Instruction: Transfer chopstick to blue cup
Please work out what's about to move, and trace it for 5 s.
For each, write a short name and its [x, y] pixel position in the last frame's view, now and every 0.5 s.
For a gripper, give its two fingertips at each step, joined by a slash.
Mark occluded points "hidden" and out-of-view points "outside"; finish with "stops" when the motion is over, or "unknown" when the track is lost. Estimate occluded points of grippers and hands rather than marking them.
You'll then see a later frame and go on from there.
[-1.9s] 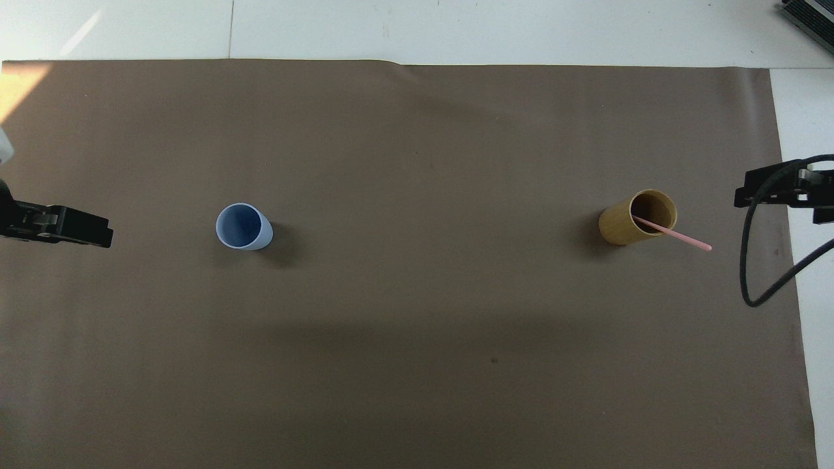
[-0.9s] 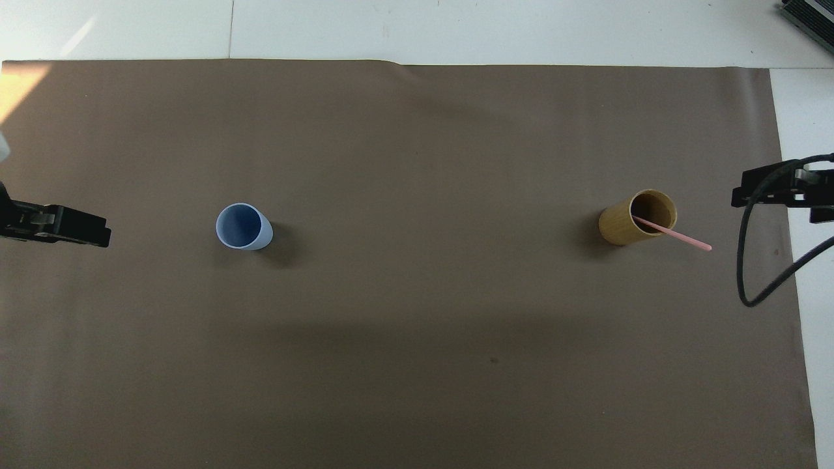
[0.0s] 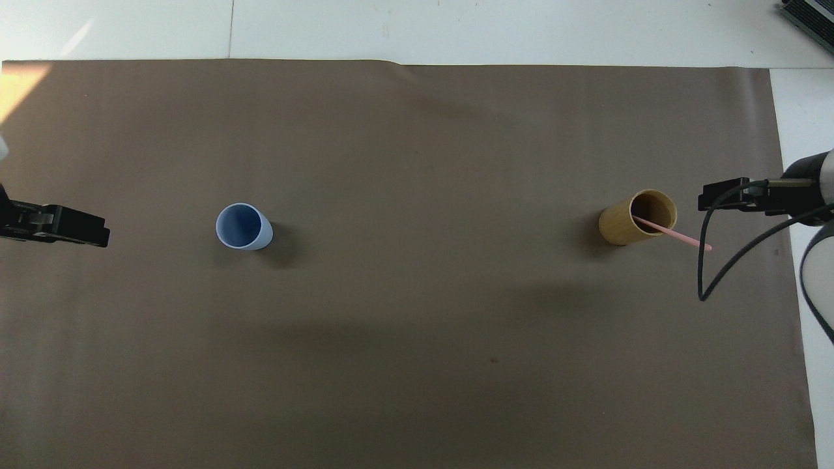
blue cup: [244, 228] [244, 228] [244, 228] [244, 228] [244, 228] [246, 227] [249, 214] [338, 227] [421, 258] stops
pink chopstick: [669, 232] [669, 232] [669, 232] [669, 232] [669, 232] [669, 232] [669, 234] [680, 225] [704, 232] [715, 254] [582, 260]
robot's left gripper: [100, 237]/[24, 233] [102, 236]/[27, 232] [138, 220]/[72, 217] [197, 218]/[142, 219] [241, 230]/[193, 233] [234, 228]/[223, 229] [237, 205]/[235, 205] [346, 225]/[343, 225] [402, 253]/[400, 252] [413, 260]/[401, 259] [363, 219]/[307, 221]
robot's right gripper: [767, 207]/[703, 203] [725, 234]/[670, 237] [705, 244]/[665, 247] [687, 229]/[686, 229] [690, 224]/[684, 224] [697, 230]/[673, 237] [688, 251]/[685, 252] [707, 238]/[704, 239] [738, 259]/[734, 259] [712, 276]/[709, 276] [583, 280]/[580, 279]

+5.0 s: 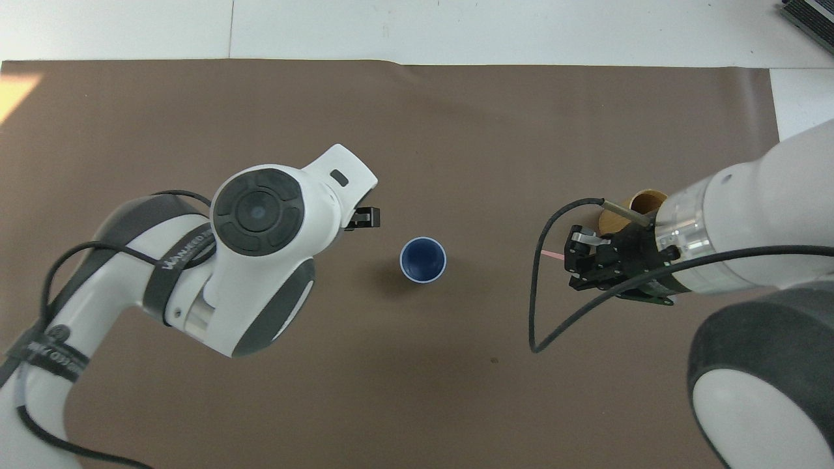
pink chopstick: [579, 261] hidden hidden hidden [434, 287] stops
robot's left gripper: [360, 218]/[304, 220] [227, 218]/[162, 216] [128, 237]/[60, 229] [82, 248]/[3, 238] [87, 245]/[15, 239] [83, 246]/[10, 239] [78, 245]/[4, 240] [78, 245]/[4, 240] [78, 245]/[4, 240] [78, 245]/[4, 240] [86, 244]/[11, 246]
robot's right gripper: [581, 281]/[577, 279] [464, 297]/[461, 296] [424, 290]/[421, 289] [425, 291]/[419, 288] [473, 267]/[430, 250] [617, 199]/[558, 183] [701, 208]/[632, 194] [717, 221]/[645, 209] [763, 227]/[689, 212] stops

